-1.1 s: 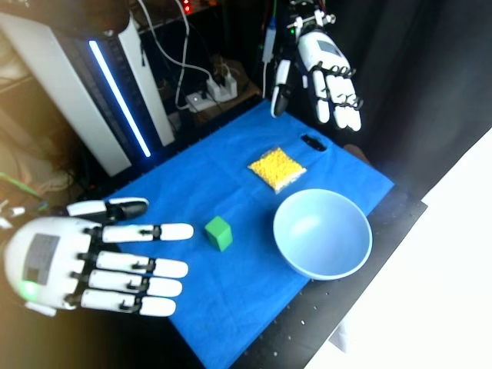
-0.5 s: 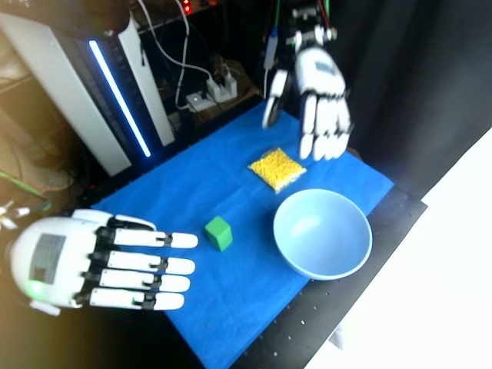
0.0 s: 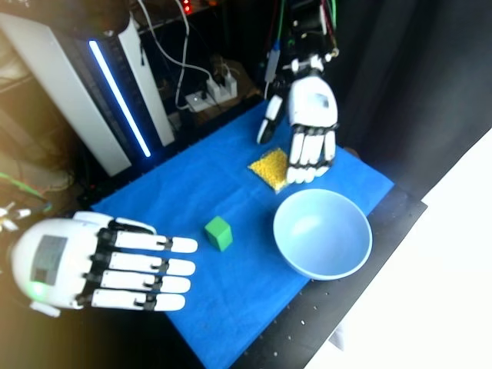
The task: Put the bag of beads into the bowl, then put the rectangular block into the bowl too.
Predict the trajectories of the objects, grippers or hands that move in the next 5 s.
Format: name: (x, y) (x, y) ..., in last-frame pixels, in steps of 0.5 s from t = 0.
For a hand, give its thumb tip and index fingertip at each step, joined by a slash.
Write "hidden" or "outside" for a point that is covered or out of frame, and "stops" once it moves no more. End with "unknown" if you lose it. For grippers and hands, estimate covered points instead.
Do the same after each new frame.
bag of yellow beads: (277, 169) (280, 159) (288, 139) (305, 137) (313, 193) (314, 238) (317, 242) stops
left robot hand: (155, 233)/(196, 246) (155, 236)/(196, 246) (155, 237)/(195, 246) (156, 238)/(196, 248) (160, 238)/(200, 247) (164, 236)/(202, 243) (166, 229)/(206, 228) (179, 218)/(223, 204) (193, 222)/(241, 203) (200, 228)/(252, 211) (199, 237)/(250, 226)
right robot hand: (261, 142)/(291, 181) (270, 145)/(288, 172) (282, 132)/(293, 151) (300, 128)/(317, 145) (314, 170)/(345, 200) (310, 180)/(358, 225) (290, 143)/(343, 176) (270, 112)/(319, 131) (261, 109)/(309, 127) stops

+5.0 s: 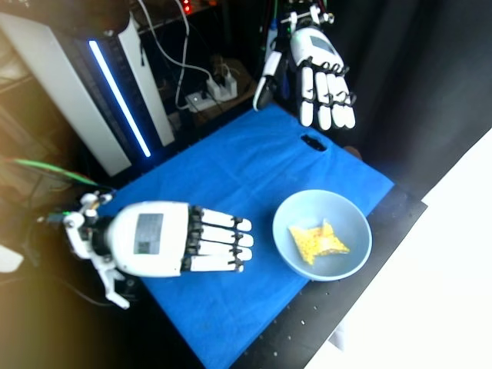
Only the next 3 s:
green rectangular block: (218, 233) (219, 234) (221, 232) (232, 197) (252, 191) (273, 217) (294, 243)
left robot hand: (199, 237)/(250, 226) (204, 238)/(241, 229) (208, 236)/(235, 227) (220, 213)/(243, 186) (237, 190)/(276, 154) (254, 175)/(321, 143) (272, 161)/(366, 133)

